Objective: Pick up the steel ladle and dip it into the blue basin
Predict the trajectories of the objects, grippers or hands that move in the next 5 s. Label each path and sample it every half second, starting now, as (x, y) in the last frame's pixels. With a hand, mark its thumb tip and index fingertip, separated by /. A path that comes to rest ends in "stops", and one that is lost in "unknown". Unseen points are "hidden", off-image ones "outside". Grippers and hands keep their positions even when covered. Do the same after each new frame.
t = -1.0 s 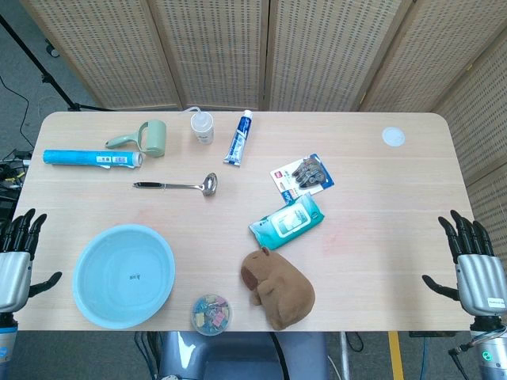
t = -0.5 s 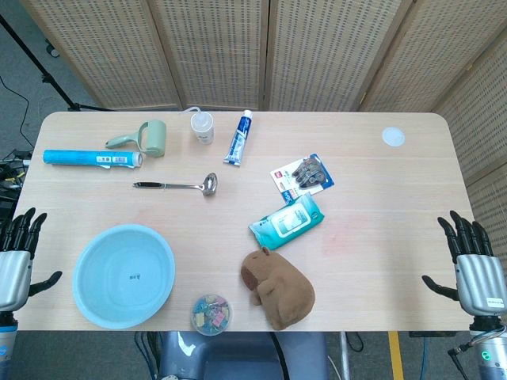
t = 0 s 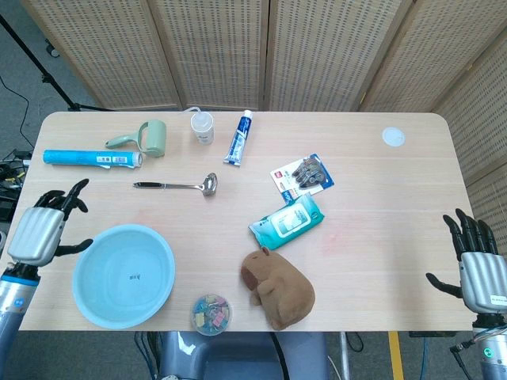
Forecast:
left robot hand: (92, 241)/(87, 180) (114, 210)/(113, 149) (130, 194)/(134, 157) (142, 190)/(146, 167) (149, 192)/(151, 174) (153, 194)/(155, 180) (157, 194)/(158, 183) (157, 194)/(158, 187) (157, 195)/(157, 191) (157, 195)/(158, 190) (154, 185)/(155, 181)
right robot hand: (427, 275)/(444, 216) (429, 272)/(447, 215) (439, 270)/(458, 213) (442, 269)/(461, 212) (442, 268)/(462, 211) (442, 268)/(461, 211) (441, 269)/(460, 212) (440, 269)/(458, 213) (438, 270)/(456, 213) stops

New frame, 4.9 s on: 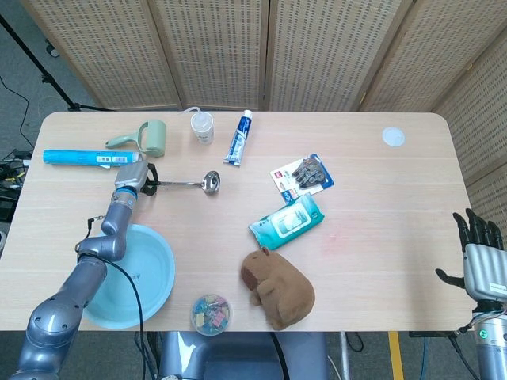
steel ladle with black handle: (178, 183) (173, 173) (151, 194) (128, 214) (108, 232) (108, 238) (119, 240) (126, 243) (127, 246) (124, 242) (115, 241)
left robot hand: (155, 188)/(156, 183) (150, 177)/(151, 171) (124, 190)/(127, 184) (99, 206)/(102, 199) (81, 222)/(85, 216) (85, 226)/(89, 220) (101, 227)/(104, 221) (111, 229)/(114, 223) (115, 232)/(117, 226) (108, 229)/(111, 223) (93, 227)/(97, 221)
right robot hand: (436, 270)/(454, 214) (435, 271)/(452, 215) (432, 273)/(448, 216) (429, 275)/(445, 218) (428, 276)/(445, 218) (430, 275)/(447, 217) (432, 274)/(451, 216) (434, 273)/(453, 215) (435, 273)/(454, 215) (434, 273)/(453, 215) (428, 275)/(445, 217)

